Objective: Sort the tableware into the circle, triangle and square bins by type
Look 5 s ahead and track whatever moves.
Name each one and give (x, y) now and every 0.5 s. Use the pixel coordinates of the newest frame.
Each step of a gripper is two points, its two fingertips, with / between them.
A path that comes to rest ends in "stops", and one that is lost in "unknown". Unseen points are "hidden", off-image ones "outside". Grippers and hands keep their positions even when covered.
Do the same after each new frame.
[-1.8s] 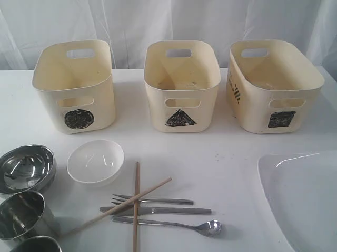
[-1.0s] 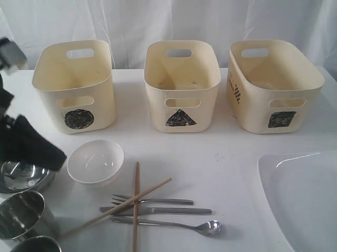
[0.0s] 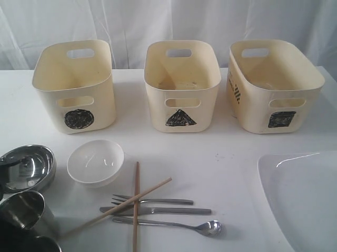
steel cup: (37, 246) (37, 246) (37, 246) (37, 246) (37, 248) (44, 228) (70, 124) (59, 41) (79, 63) (88, 76) (88, 76)
robot's left gripper: outside (6, 237)/(49, 242) (8, 247)/outside (16, 246)/outside outside outside (64, 77)/(69, 80) (39, 25)/(43, 26) (50, 34)/(77, 39) (47, 34)/(74, 36) (26, 40)/(29, 40)

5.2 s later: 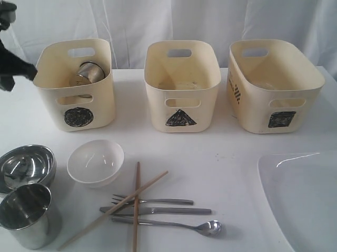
steel bowl: (26, 171) (26, 171) (26, 171) (26, 171) (31, 165) (26, 148) (31, 96) (58, 55) (72, 66) (75, 94) (74, 94)
robot's left gripper: (15, 80)/(17, 81) outside outside/(13, 148) outside/(24, 161) (1, 169)/(35, 165) (2, 168)/(10, 167) outside (42, 30)/(48, 30) (48, 33)/(63, 36) (30, 2)/(61, 8) outside

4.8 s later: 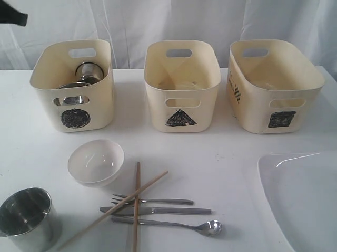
steel cup: (28, 220) (28, 220) (28, 220) (28, 220) (28, 220) (30, 224) (24, 128) (37, 90) (53, 65) (75, 88) (74, 88)
robot's left gripper: (2, 7)/(12, 9) (14, 145)/(17, 145) (23, 152)/(29, 160) (31, 150)/(47, 174) (36, 189)/(45, 210) (40, 207)/(44, 215) (19, 135)/(21, 138) (35, 41)/(39, 42) (56, 36)/(63, 38) (44, 23)/(77, 28) outside

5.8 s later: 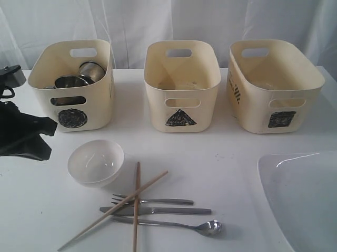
white bowl: (96, 163) (96, 163) (96, 163) (96, 155) (48, 29) (67, 29) (80, 47) (75, 62) (69, 64) stops
robot's left gripper: (51, 154)/(55, 153) (48, 153)/(89, 136) (68, 177)/(104, 165) (84, 157)/(90, 155) (20, 11)/(27, 10) (47, 14)/(52, 14) (67, 24)/(72, 25) outside (17, 2)/(20, 2) outside outside

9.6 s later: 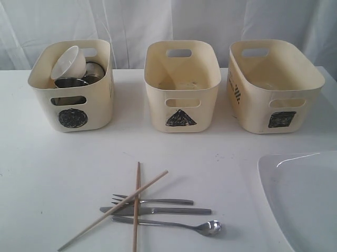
wooden chopstick: (113, 211) (113, 211) (113, 211) (113, 211) (113, 211) (113, 211) (113, 211) (113, 211) (110, 210) (105, 210) (99, 212)
wooden chopstick: (136, 208) (136, 208) (136, 208) (136, 208) (136, 208) (136, 208) (136, 208) (136, 208) (139, 208) (147, 202) (161, 188)
robot's right gripper: outside (275, 103)/(275, 103) (199, 131)/(199, 131) (148, 185)/(148, 185) (127, 238)/(127, 238) (114, 235)/(115, 235) (117, 229)/(130, 222) outside outside outside/(171, 250) (207, 201)/(210, 198)

